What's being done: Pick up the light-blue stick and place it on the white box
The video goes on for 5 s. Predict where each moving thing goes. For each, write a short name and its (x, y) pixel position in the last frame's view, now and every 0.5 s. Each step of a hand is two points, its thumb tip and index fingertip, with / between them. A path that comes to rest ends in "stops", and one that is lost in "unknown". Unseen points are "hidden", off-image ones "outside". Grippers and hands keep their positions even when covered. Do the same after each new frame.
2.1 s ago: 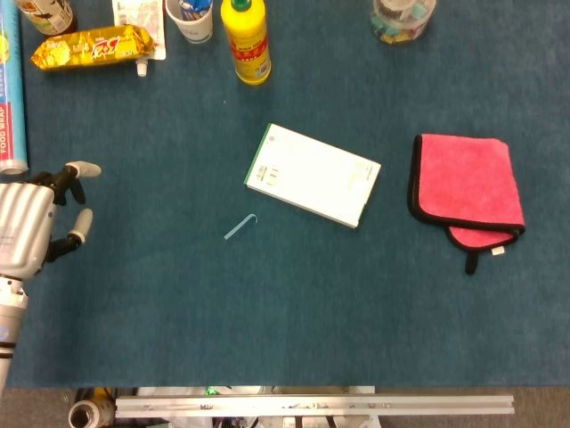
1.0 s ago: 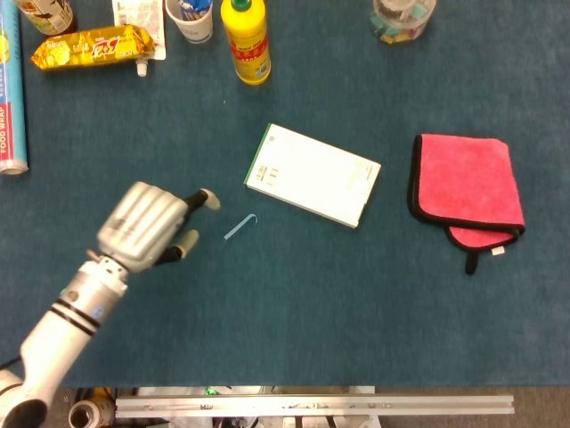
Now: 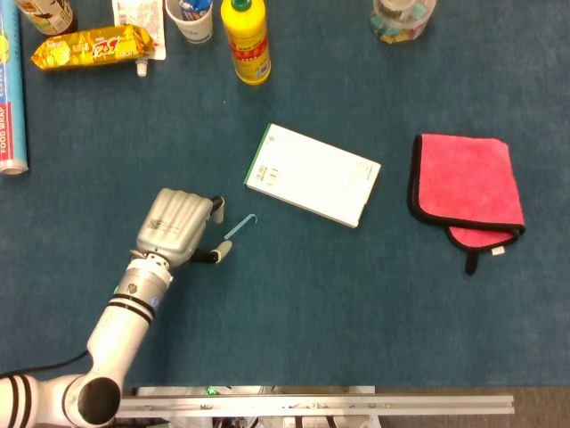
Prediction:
light-blue stick: (240, 226) (240, 226) (240, 226) (240, 226) (241, 226) (240, 228) (243, 221) (258, 196) (271, 184) hidden hidden
left robot hand: (229, 243)/(218, 220) (231, 241)/(226, 221) (234, 238)/(230, 221) (237, 237)/(232, 223) (238, 235)/(234, 225) (234, 232)/(233, 227) (238, 221)/(238, 216) (253, 195)/(254, 190) (273, 175)/(275, 170) (284, 165)/(286, 159) (287, 164)/(290, 159)

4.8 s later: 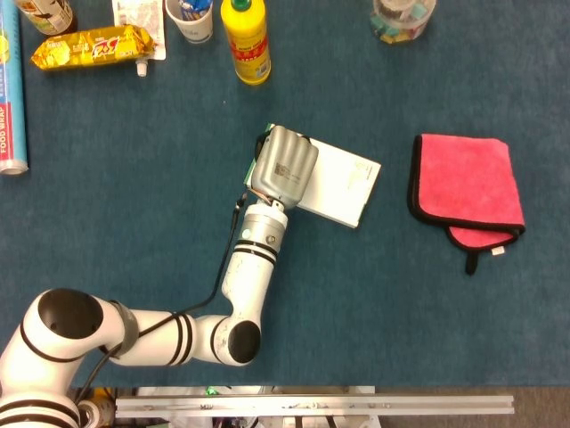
left robot hand: (286, 164)/(289, 159) (289, 164)/(292, 160) (290, 171)/(294, 168) (288, 173)/(294, 170) (290, 182)/(301, 176) (287, 182)/(301, 166) (257, 174)/(272, 147) (181, 164)/(198, 126) (112, 156)/(126, 124) (69, 160)/(81, 131) (54, 167)/(66, 137)
right robot hand: outside outside outside outside outside outside outside (543, 211)/(527, 162) (468, 200)/(435, 172) (404, 194)/(369, 177) (347, 194)/(317, 183)

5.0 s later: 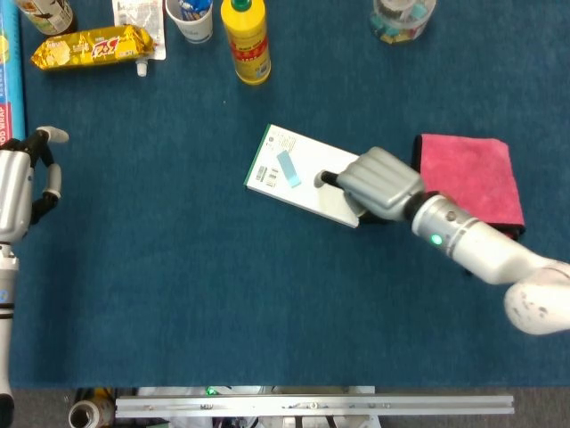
left robot hand: (54, 167)/(66, 137) (48, 166)/(59, 137) (45, 167)/(56, 137) (45, 167)/(56, 137) (45, 167)/(57, 137) (44, 167)/(55, 137) (39, 166)/(49, 137) (34, 167)/(44, 137) stops
right robot hand: (347, 194)/(317, 183) (322, 192)/(296, 182) (319, 193)/(295, 185) (322, 195)/(298, 187) (325, 198)/(301, 190) (326, 196)/(302, 188) (321, 192)/(297, 185) (316, 192)/(293, 185) (316, 190)/(293, 181) (320, 195)/(297, 188) (322, 199)/(298, 191)

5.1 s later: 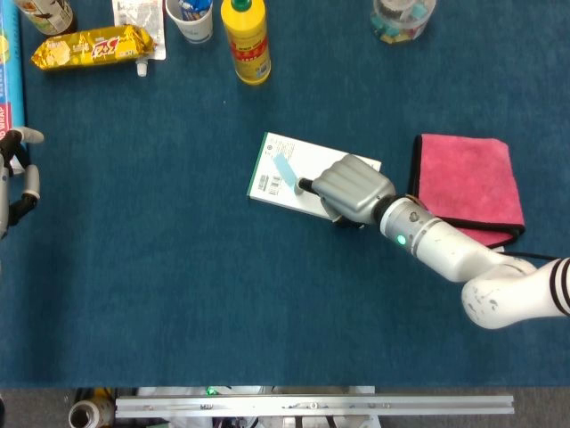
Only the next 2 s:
left robot hand: (32, 168)/(41, 137) (31, 168)/(40, 137) (31, 169)/(41, 138) (28, 169)/(37, 139) (14, 173)/(18, 136)
right robot hand: (322, 200)/(298, 192) (323, 200)/(299, 193) (327, 199)/(303, 190) (346, 193)/(321, 178) (426, 171)/(399, 125)

